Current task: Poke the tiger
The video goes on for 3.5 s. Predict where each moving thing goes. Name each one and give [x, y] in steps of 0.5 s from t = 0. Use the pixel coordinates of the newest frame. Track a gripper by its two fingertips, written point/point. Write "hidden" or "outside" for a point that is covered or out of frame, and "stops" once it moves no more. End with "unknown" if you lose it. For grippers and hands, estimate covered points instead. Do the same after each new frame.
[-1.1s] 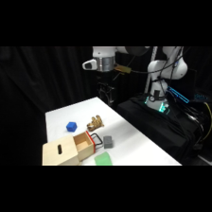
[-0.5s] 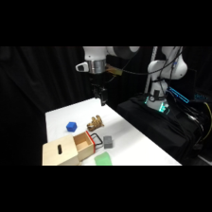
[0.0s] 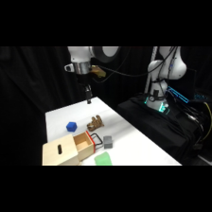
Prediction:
black robot gripper: [89, 103]/[87, 97] [88, 108]/[87, 103] [90, 113]/[89, 110] [93, 119]/[92, 116] [97, 124]/[95, 122] [96, 120]/[95, 118] [95, 111]/[94, 108] [95, 105]/[93, 100]

